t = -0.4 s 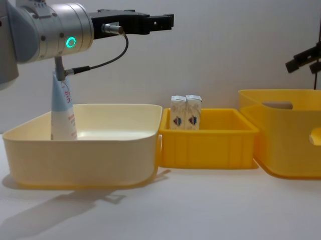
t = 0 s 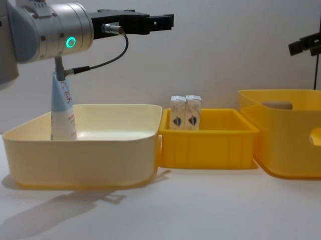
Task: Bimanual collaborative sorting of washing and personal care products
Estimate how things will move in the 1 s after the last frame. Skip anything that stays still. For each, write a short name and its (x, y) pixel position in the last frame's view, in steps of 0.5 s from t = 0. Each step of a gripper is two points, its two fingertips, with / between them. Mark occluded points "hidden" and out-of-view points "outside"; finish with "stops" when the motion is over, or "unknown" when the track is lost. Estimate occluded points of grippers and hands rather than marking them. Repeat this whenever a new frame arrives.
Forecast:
right gripper: (311, 52)/(291, 49) (307, 38)/(291, 37) (281, 62)/(294, 50)

